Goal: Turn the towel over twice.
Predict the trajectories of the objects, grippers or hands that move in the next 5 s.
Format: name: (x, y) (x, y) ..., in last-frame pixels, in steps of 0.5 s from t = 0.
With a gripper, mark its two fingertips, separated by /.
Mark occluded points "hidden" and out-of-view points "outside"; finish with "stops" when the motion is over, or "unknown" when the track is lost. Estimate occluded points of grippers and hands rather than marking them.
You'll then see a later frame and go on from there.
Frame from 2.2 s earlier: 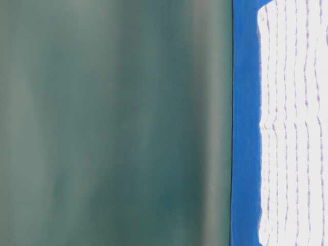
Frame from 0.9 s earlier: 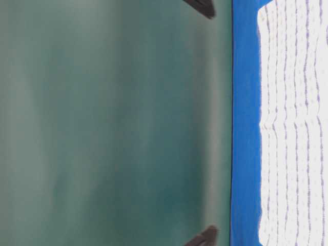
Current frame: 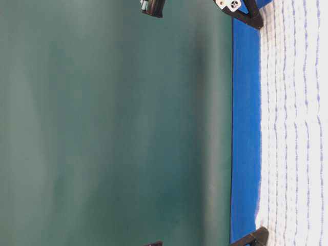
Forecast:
white and blue striped towel: (298, 124) (294, 123) (249, 118) (199, 110) (181, 109) (205, 111) (253, 115) (291, 117) (296, 116) stops
left gripper: (263, 228)/(267, 232) (244, 217)/(247, 220) (175, 200)/(178, 203) (123, 194)/(126, 197) (107, 205)/(112, 208) (115, 215)/(120, 219) outside outside outside outside (182, 229)/(197, 243)
right gripper: (259, 28)/(262, 25) (243, 24)/(247, 21) (174, 25)/(177, 22) (117, 26)/(120, 23) (97, 22)/(100, 19) outside outside outside outside outside outside

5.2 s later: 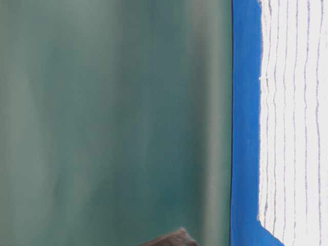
white and blue striped towel: (297, 116) (297, 116) (297, 116) (297, 116) (295, 116) (293, 116) (252, 113) (215, 115) (187, 110) (183, 108) (230, 106)
left gripper: (182, 229)/(197, 243) (176, 224)/(190, 231) (211, 220)/(227, 220) (231, 217)/(246, 217) (237, 216)/(246, 218) (241, 215)/(244, 219) (188, 205)/(191, 208) (141, 198)/(144, 201) (120, 203)/(124, 206) (125, 222)/(129, 225) outside
right gripper: outside outside outside outside outside (248, 11)/(251, 7) (188, 23)/(191, 19) (143, 34)/(146, 31) (107, 26)/(110, 23) (104, 7)/(106, 5) outside

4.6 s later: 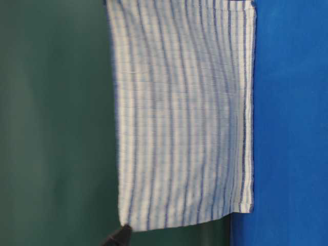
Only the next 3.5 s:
white and blue striped towel: (183, 108) (239, 106) (280, 115) (297, 116) stops

